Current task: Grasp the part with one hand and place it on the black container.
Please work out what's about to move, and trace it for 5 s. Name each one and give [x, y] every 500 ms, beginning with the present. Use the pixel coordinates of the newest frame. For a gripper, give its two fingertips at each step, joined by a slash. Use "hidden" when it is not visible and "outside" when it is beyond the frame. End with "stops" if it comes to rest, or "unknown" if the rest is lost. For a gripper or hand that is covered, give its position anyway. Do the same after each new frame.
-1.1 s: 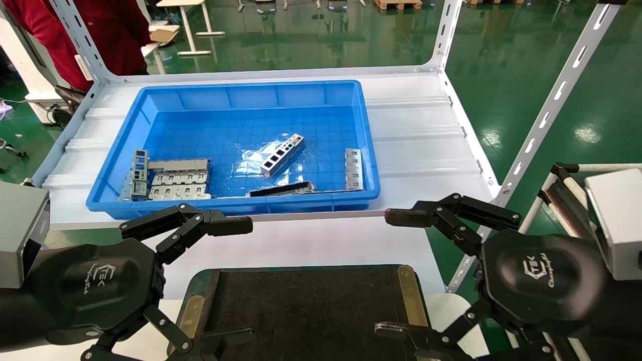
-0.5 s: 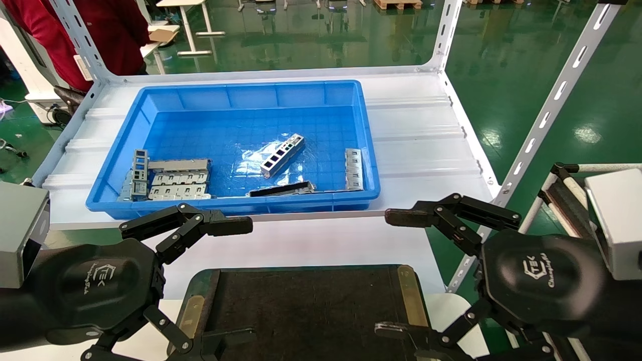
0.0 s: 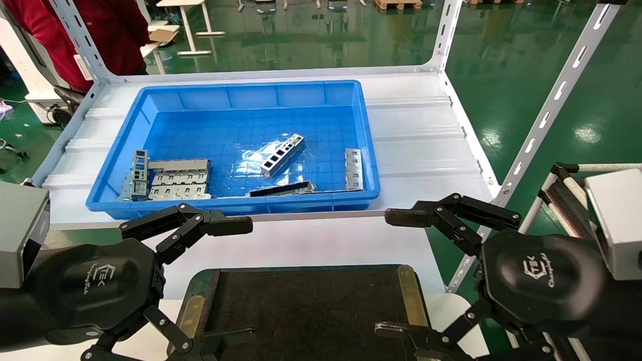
perforated metal bracket: [283, 155] [283, 155] [283, 155] [283, 155] [283, 155] [283, 155] [283, 155] [282, 155] [285, 151] [302, 132] [319, 114]
robot's left gripper: [239, 326]/[239, 236] [251, 290]/[244, 214] [276, 202]/[256, 157] [289, 151]/[263, 123] [294, 148]/[267, 128] [292, 153]/[264, 135] [289, 158]/[263, 143] [283, 159]/[267, 150] [280, 158]/[273, 154] [280, 131]/[274, 128] [305, 119]/[300, 114]
robot's right gripper: [385, 330]/[385, 215] [385, 330]/[385, 215] [385, 330]/[385, 215] [385, 330]/[385, 215] [385, 330]/[385, 215] [385, 329]/[385, 215] [380, 322]/[381, 220] [369, 300]/[371, 234] [363, 276]/[364, 254] [363, 267]/[363, 261] [363, 267]/[363, 262]

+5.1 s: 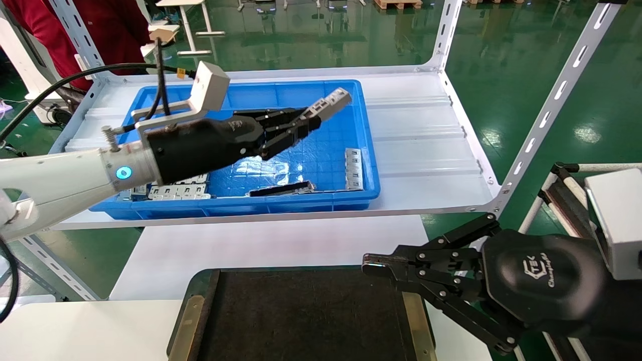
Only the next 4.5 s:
perforated metal bracket: [322, 110] [322, 192] [321, 275] [317, 313] [308, 286] [302, 286] [301, 290] [302, 292] [303, 295] [304, 298]
robot's left gripper: [310, 125]/[304, 119] [314, 187]/[310, 179] [318, 305]/[314, 296] [307, 328]/[301, 324] [306, 294]/[300, 294] [301, 294]/[295, 295] [300, 299]/[294, 301] [302, 300]/[293, 302] [310, 298]/[292, 301] [305, 307]/[278, 304]
robot's right gripper: [363, 267]/[363, 262] [363, 267]/[363, 262] [363, 267]/[363, 262] [363, 267]/[363, 262] [363, 267]/[363, 262] [363, 267]/[363, 262] [363, 267]/[363, 262] [363, 274]/[364, 255] [368, 298]/[370, 236] [380, 322]/[381, 220]

